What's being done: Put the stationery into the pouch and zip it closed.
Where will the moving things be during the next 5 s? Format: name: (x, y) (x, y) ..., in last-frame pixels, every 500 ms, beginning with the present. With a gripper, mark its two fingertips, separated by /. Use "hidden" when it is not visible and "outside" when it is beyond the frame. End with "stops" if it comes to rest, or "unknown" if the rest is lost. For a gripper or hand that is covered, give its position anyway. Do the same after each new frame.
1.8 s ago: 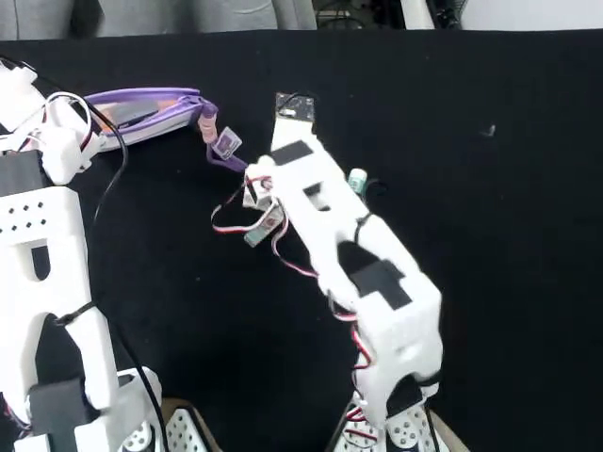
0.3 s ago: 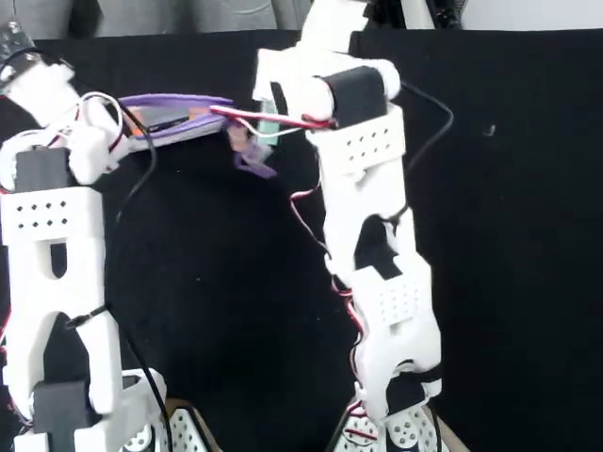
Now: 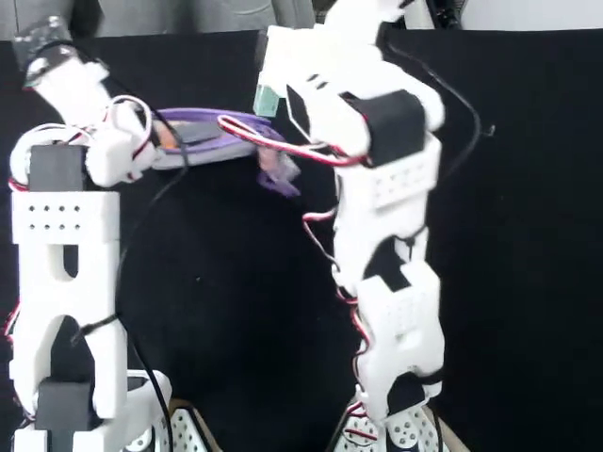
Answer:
purple mesh pouch: (203, 138) (250, 151) (249, 151) (246, 151) (241, 152) (233, 158) (225, 164) (221, 169) (235, 164) (248, 160) (229, 154)
green eraser: (269, 94) (288, 118) (257, 125) (257, 117) (256, 117) (247, 149) (239, 181) (232, 203) (233, 181) (234, 159) (218, 156)
left gripper: (155, 151)/(159, 153) (194, 158)/(198, 160) (194, 158)/(198, 160) (191, 158)/(195, 160) (187, 157)/(191, 159) (182, 155)/(185, 157) (176, 152)/(180, 154) (174, 151)/(178, 153) (186, 154)/(190, 156) (198, 157)/(202, 159) (179, 152)/(183, 154)
right gripper: (259, 68)/(282, 75) (280, 80)/(302, 85) (245, 99)/(269, 100) (242, 96)/(264, 90) (239, 103)/(260, 91) (235, 145)/(253, 131) (230, 187)/(246, 172) (226, 219)/(244, 199) (226, 207)/(256, 175) (226, 196)/(268, 150) (265, 195)/(305, 166)

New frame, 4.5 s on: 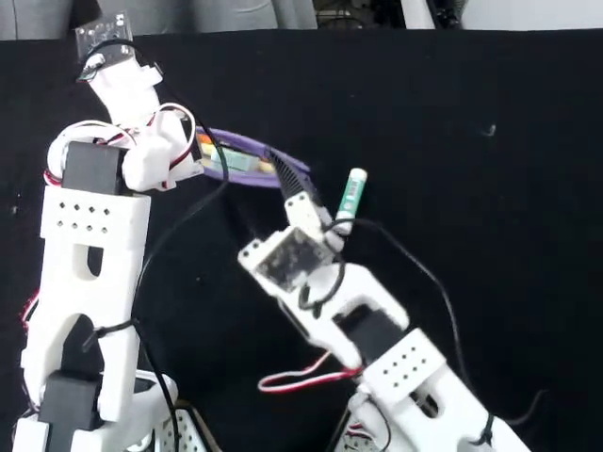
purple mesh pouch: (248, 160) (229, 154) (210, 148) (191, 141) (191, 141) (218, 152) (241, 164) (245, 163) (245, 160) (242, 154) (239, 150)
green eraser: (234, 159) (218, 156) (202, 152) (187, 149) (187, 149) (209, 162) (231, 171) (236, 171) (236, 170) hidden hidden
green and white glue stick: (351, 202) (351, 202) (351, 202) (351, 202) (355, 201) (364, 167) (354, 113) (300, 108) (251, 126) (242, 132) (237, 139)
left gripper: (198, 157)/(202, 159) (179, 152)/(183, 154) (160, 147)/(164, 148) (141, 141)/(145, 143) (141, 141)/(145, 143) (166, 149)/(170, 151) (190, 158)/(194, 160) (193, 158)/(197, 160) (193, 156)/(197, 158) (190, 153)/(194, 155) (187, 151)/(191, 153)
right gripper: (226, 196)/(268, 150) (265, 195)/(305, 166) (304, 194)/(342, 182) (343, 193)/(379, 198) (349, 191)/(371, 196) (357, 155)/(377, 159) (342, 104)/(368, 102) (281, 100)/(314, 83) (232, 126)/(261, 100) (227, 130)/(253, 109) (251, 139)/(282, 121)

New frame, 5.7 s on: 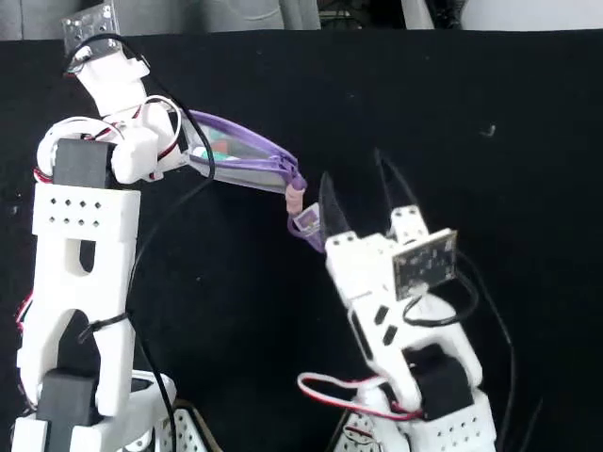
purple mesh pouch: (237, 153) (237, 153) (237, 153) (237, 153) (237, 153) (239, 150) (240, 147) (247, 137) (258, 124) (351, 155) (345, 157)
green eraser: hidden hidden hidden hidden hidden hidden (243, 160) (247, 149) (253, 144) (327, 169) (326, 174)
green and white glue stick: (217, 156) (217, 156) (217, 156) (217, 156) (217, 156) (223, 159) (230, 161) (231, 155) (250, 144) (336, 189) (333, 182)
left gripper: (187, 151)/(191, 153) (187, 151)/(191, 153) (187, 151)/(191, 153) (187, 151)/(191, 153) (187, 151)/(191, 153) (192, 116)/(215, 115) (197, 82)/(238, 77) (187, 60)/(239, 56) (196, 111)/(245, 110) (240, 143)/(286, 148) (250, 151)/(295, 157)
right gripper: (326, 172)/(377, 149) (302, 190)/(339, 171) (286, 200)/(326, 176) (289, 199)/(329, 175) (280, 193)/(309, 182) (289, 179)/(311, 169) (298, 165)/(312, 157) (320, 105)/(334, 97) (347, 68)/(360, 64) (424, 77)/(437, 77) (406, 79)/(419, 74)

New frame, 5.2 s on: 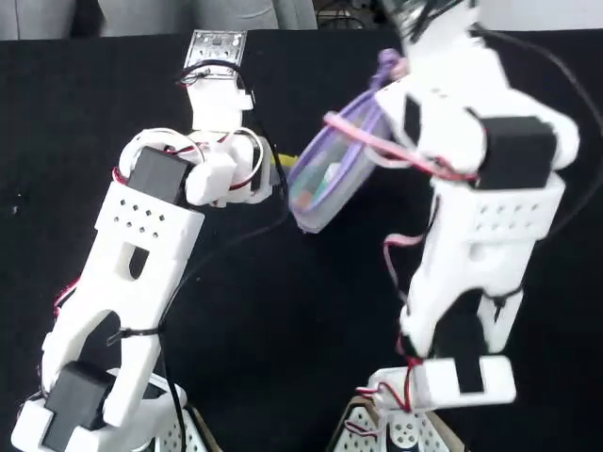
purple mesh pouch: (343, 158) (330, 179) (339, 196) (324, 223) (296, 235) (304, 212) (311, 193) (312, 193) stops
left gripper: (254, 153)/(299, 161) (328, 207)/(367, 232) (262, 186)/(302, 202) (182, 175)/(227, 182) (168, 198)/(209, 210) (191, 214)/(226, 234) (217, 225)/(246, 259) (252, 224)/(275, 278) (283, 227)/(309, 278) (292, 232)/(304, 263) (295, 231)/(302, 255)
right gripper: (399, 80)/(412, 73) (362, 99)/(373, 91) (346, 141)/(357, 133) (308, 201)/(319, 192) (258, 258)/(271, 248) (301, 252)/(311, 242) (336, 248)/(343, 238) (339, 251)/(347, 241) (347, 258)/(355, 248) stops

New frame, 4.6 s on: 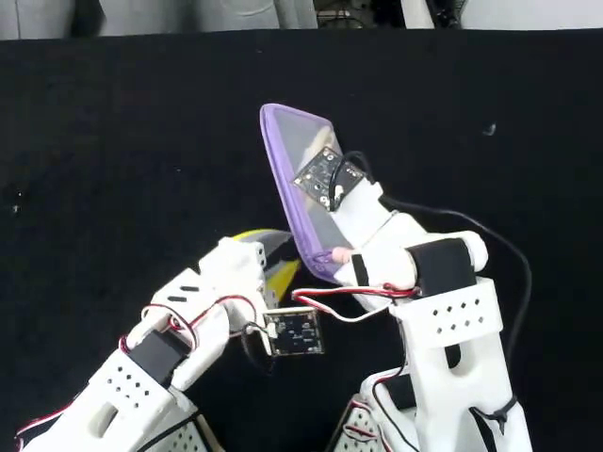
purple mesh pouch: (317, 193) (316, 194) (316, 194) (328, 188) (327, 188) (333, 188) (328, 188) (327, 189) (325, 190) (328, 188) (331, 186)
left gripper: (293, 234)/(301, 260) (295, 230)/(302, 253) (257, 177)/(285, 226) (278, 213)/(306, 252) (305, 220)/(320, 259) (311, 221)/(327, 259) (322, 217)/(329, 249) (330, 223)/(329, 242) (325, 232)/(325, 241) (324, 229)/(323, 240) (317, 214)/(319, 246)
right gripper: (349, 261)/(356, 250) (349, 261)/(356, 250) (349, 261)/(356, 250) (371, 249)/(379, 238) stops

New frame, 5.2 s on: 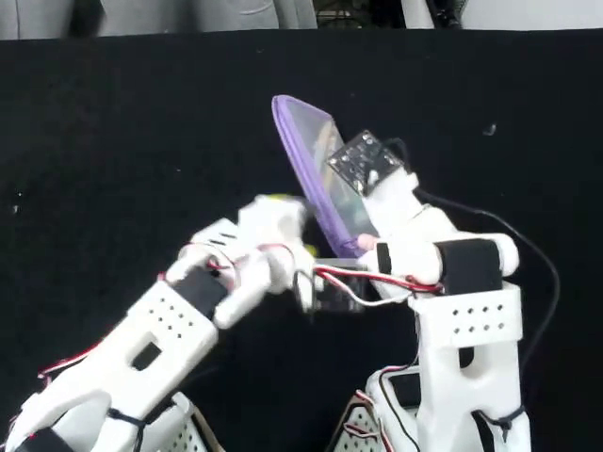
purple mesh pouch: (332, 186) (337, 173) (343, 161) (340, 158) (322, 170) (305, 181) (292, 185) (287, 183) (288, 181) (284, 187) (282, 188)
green and white glue stick: (354, 202) (347, 192) (339, 183) (334, 177) hidden hidden hidden hidden hidden hidden (287, 184)
left gripper: (313, 205)/(318, 250) (277, 189)/(297, 224) (242, 173)/(275, 197) (224, 169)/(266, 187) (232, 184)/(275, 203) (240, 198)/(283, 218) (246, 190)/(294, 212) (222, 172)/(273, 189) (187, 162)/(238, 170) (197, 172)/(250, 182) (200, 175)/(251, 183)
right gripper: (374, 249)/(382, 238) (387, 194)/(395, 184) (399, 139)/(409, 130) (397, 111)/(407, 102) (370, 122)/(380, 113) (344, 133)/(354, 124) (319, 145)/(328, 135) (302, 153)/(311, 142) stops

